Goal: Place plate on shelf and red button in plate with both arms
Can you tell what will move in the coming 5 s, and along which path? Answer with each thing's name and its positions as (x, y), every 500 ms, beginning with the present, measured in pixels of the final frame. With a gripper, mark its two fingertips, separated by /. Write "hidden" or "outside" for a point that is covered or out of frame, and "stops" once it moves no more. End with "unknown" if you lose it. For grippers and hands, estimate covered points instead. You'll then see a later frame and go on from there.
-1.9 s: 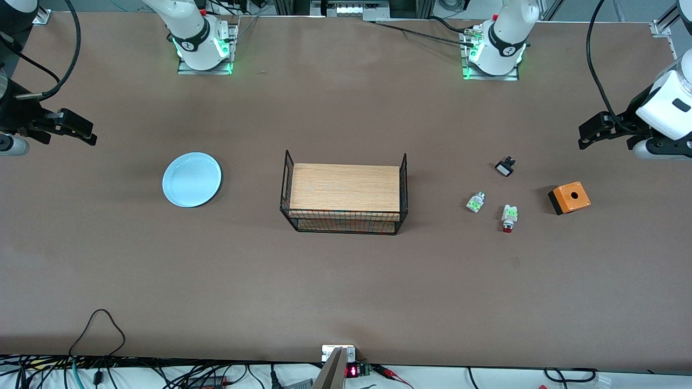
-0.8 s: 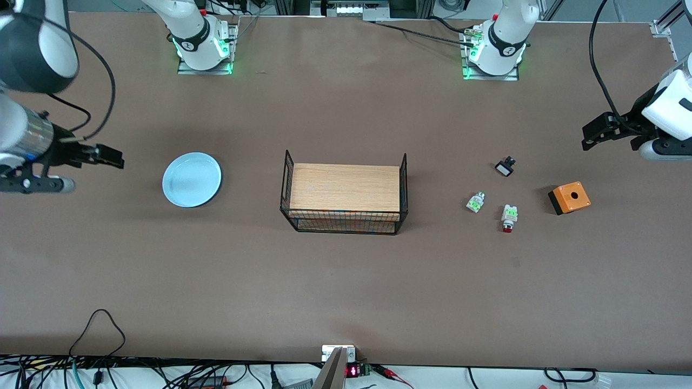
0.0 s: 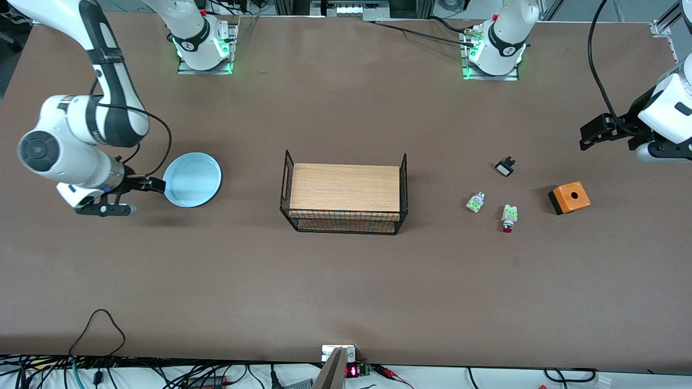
light blue plate: (191, 179) (191, 179) (191, 179) (191, 179) (190, 178) (188, 175) (184, 172) (175, 166) (216, 161) (264, 155) (309, 158)
robot's right gripper: (129, 189)/(160, 190) (144, 176)/(172, 178) (146, 171)/(173, 173) (153, 175)/(177, 177) (164, 175)/(168, 175) (163, 171)/(164, 171) (149, 163)/(150, 163) (139, 155)/(140, 156) (179, 140)/(180, 140) (238, 125)/(239, 126) (290, 132)/(290, 132)

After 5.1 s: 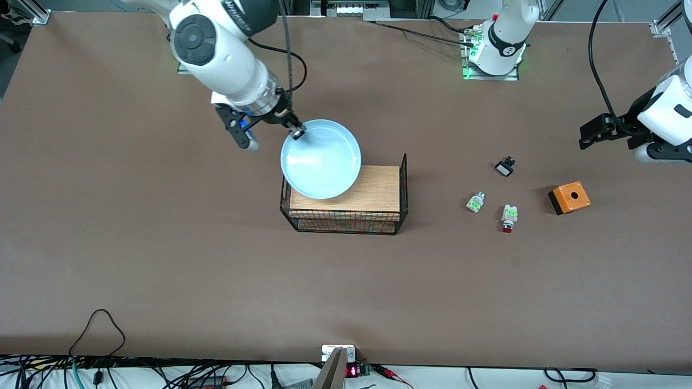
light blue plate: (321, 159) (333, 161) (341, 176) (343, 182) (348, 183) (357, 179) stops
red button with white-green body: (509, 218) (509, 218) (509, 218) (509, 218) (509, 218) (509, 218) (509, 217) (479, 194) (429, 156) (363, 138) hidden
robot's left gripper: (582, 145)/(627, 145) (567, 146)/(609, 149) (545, 166)/(582, 172) (522, 191)/(556, 199) (503, 210)/(531, 219) (499, 217)/(524, 226) (503, 217)/(515, 222) (504, 207)/(517, 212) (446, 165)/(462, 168) (360, 147)/(376, 147) (356, 178)/(371, 178)
robot's right gripper: (300, 129)/(301, 130) (314, 131)/(314, 132) (322, 148)/(322, 149) (325, 156)/(325, 157) (323, 160)/(329, 169) (290, 149)/(308, 172) (194, 144)/(228, 159) (84, 168)/(124, 175) (47, 157)/(89, 160) (53, 140)/(94, 141) (27, 125)/(69, 128)

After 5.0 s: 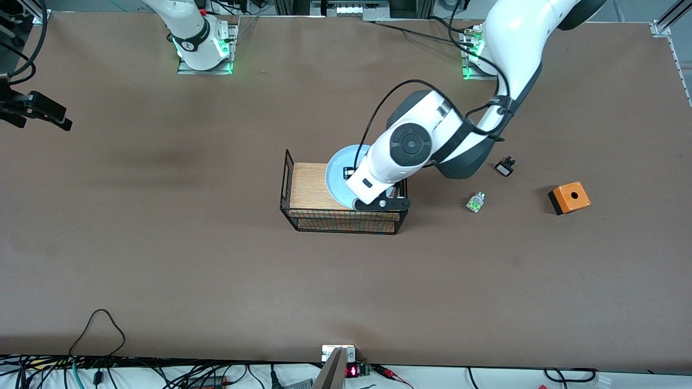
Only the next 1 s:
robot's left gripper: (356, 178)/(371, 178) (348, 181)/(369, 181) (358, 165)/(394, 165)
robot's right gripper: (27, 125)/(69, 128) (54, 143)/(95, 143) (52, 146)/(94, 147)

